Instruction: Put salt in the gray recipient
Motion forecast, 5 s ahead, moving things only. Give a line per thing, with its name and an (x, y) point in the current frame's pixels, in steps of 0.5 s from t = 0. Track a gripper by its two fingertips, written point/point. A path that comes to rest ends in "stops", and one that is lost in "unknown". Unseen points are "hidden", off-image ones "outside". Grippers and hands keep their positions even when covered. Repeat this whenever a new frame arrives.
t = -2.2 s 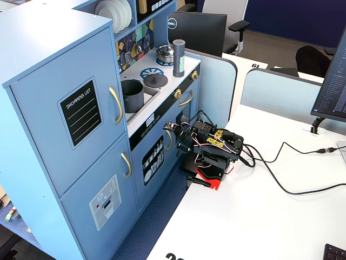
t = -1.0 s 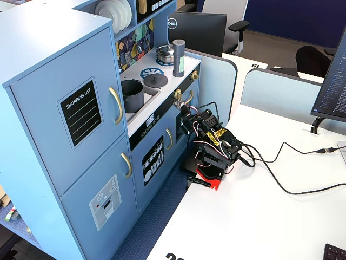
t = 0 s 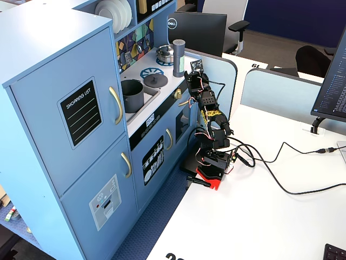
gray salt shaker: (179, 58) (179, 58) (179, 58) (179, 58) (179, 58) (179, 58) (177, 57) (172, 58) (156, 61) (141, 63) (128, 66)
black robot gripper: (185, 71)/(190, 73) (178, 67)/(189, 68) (172, 63)/(188, 63) (169, 61)/(186, 60) (167, 59)/(183, 58) (165, 56)/(180, 56) (168, 56)/(179, 55) (162, 56)/(174, 54) (146, 56)/(158, 56) (131, 57)/(142, 57) (118, 57)/(129, 60)

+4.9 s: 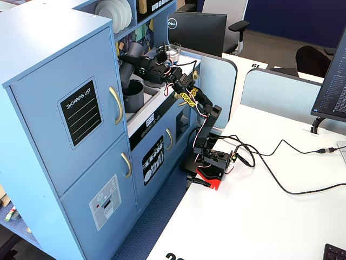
gray salt shaker: (129, 66) (127, 68) (126, 70) (124, 71) (123, 71) (124, 70) (125, 71) (126, 73) (125, 70) (138, 59) (160, 46)
black robot gripper: (118, 57)/(130, 58) (120, 59)/(127, 66) (121, 61)/(124, 73) (122, 61)/(121, 77) (121, 60)/(121, 76) (121, 60)/(121, 76) (122, 61)/(121, 78) (123, 63)/(122, 79) (122, 59)/(121, 76) (132, 50)/(136, 63) (151, 40)/(162, 47)

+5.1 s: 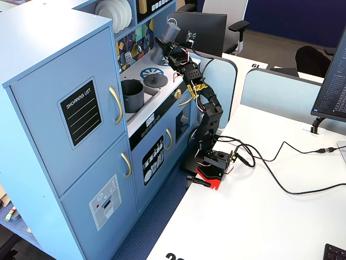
gray salt shaker: (165, 43) (173, 46) (177, 54) (177, 57) stops
black robot gripper: (155, 38)/(168, 43) (164, 44)/(177, 46) (168, 53)/(180, 52) (168, 56)/(180, 55) (168, 56)/(183, 55) (167, 60)/(185, 57) (173, 84)/(181, 83) (170, 123)/(173, 122) (172, 144)/(174, 143) (176, 156)/(177, 155) (176, 156)/(177, 155)

